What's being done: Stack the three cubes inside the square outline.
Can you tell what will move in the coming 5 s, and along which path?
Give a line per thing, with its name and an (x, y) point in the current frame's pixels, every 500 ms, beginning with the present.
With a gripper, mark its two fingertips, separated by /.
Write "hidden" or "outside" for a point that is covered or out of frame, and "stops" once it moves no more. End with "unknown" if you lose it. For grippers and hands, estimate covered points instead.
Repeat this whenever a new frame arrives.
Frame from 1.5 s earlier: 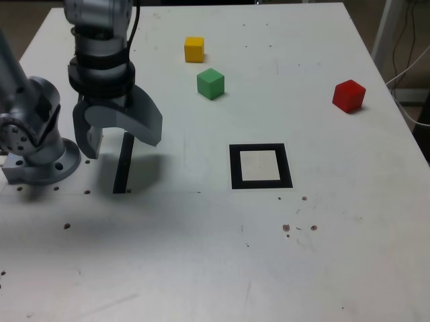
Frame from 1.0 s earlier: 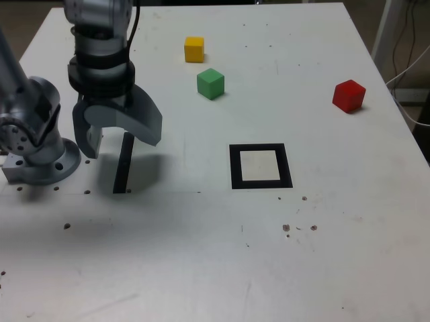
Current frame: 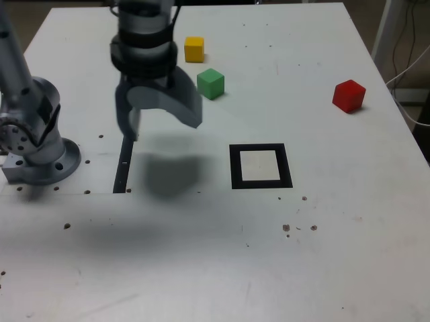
gripper: (197, 136)/(138, 130) (240, 122)/(182, 116) (290, 106)/(234, 101) (332, 90)/(277, 87) (367, 81)/(313, 82) (374, 80)/(320, 78) (384, 84)/(331, 72) (383, 92)/(337, 73) (379, 109)/(336, 88) (372, 111)/(340, 94) (360, 106)/(343, 96)

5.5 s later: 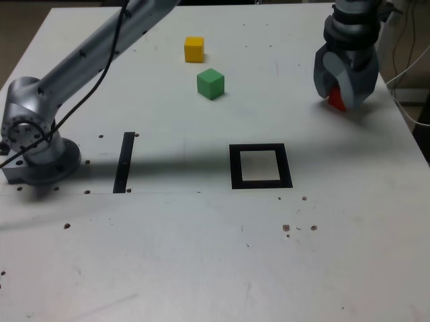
red cube: (343, 95) (319, 99) (295, 104) (267, 116) (263, 135) (264, 152) (262, 155) stops
gripper: (358, 107)/(340, 97) (344, 112)/(324, 102) (314, 109)/(291, 103) (285, 123)/(261, 121) (272, 138)/(248, 139) (278, 159)/(254, 159) (299, 161)/(250, 161) (299, 159)/(242, 159) (290, 121)/(234, 123) (261, 88)/(210, 90) (242, 62)/(194, 65)

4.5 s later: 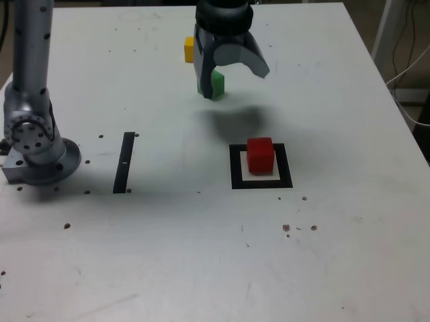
yellow cube: (194, 50) (194, 50) (194, 50) (194, 50) (194, 50) (194, 50) (194, 50) (196, 47) (198, 44) (205, 39) (217, 51)
gripper: (261, 88)/(210, 90) (242, 62)/(194, 65) (238, 38)/(193, 41) (220, 34)/(176, 33) (221, 39)/(177, 32) (217, 57)/(177, 47) (212, 60)/(182, 53) (198, 57)/(185, 54) (201, 55)/(187, 52) (212, 46)/(197, 43) (226, 59)/(209, 56)

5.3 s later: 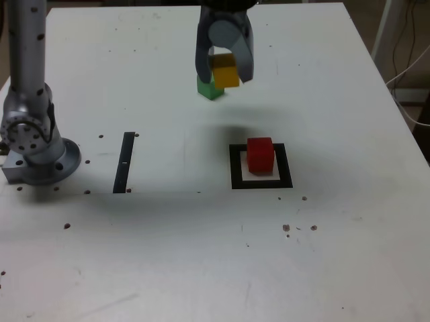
yellow cube: (224, 71) (240, 104) (255, 123) (261, 129) (266, 135) stops
gripper: (234, 79)/(216, 77) (248, 114)/(229, 111) (262, 133)/(243, 130) (266, 142)/(247, 138) (304, 149)/(245, 136) (299, 144)/(240, 131) (273, 100)/(215, 89) (244, 70)/(192, 62) (239, 65)/(194, 63) (236, 71)/(197, 74) (226, 87)/(191, 87)

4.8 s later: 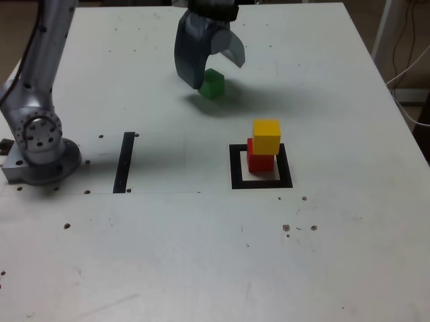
green cube: (210, 84) (209, 84) (209, 84) (210, 83) (213, 80) (225, 77) (246, 83) (258, 103) (267, 115) stops
gripper: (230, 81)/(192, 82) (222, 92)/(192, 92) (207, 92)/(196, 93) (206, 92)/(196, 92) (209, 83)/(198, 84) (228, 84)/(214, 83) (249, 87)/(234, 85) (261, 113)/(245, 110) (299, 128)/(253, 119) (305, 129)/(243, 115) (294, 105)/(229, 94)

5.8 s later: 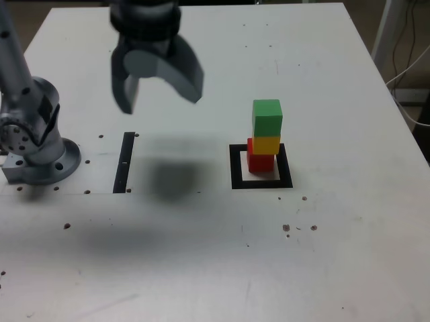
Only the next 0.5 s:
gripper: (197, 113)/(135, 102) (160, 150)/(101, 139)

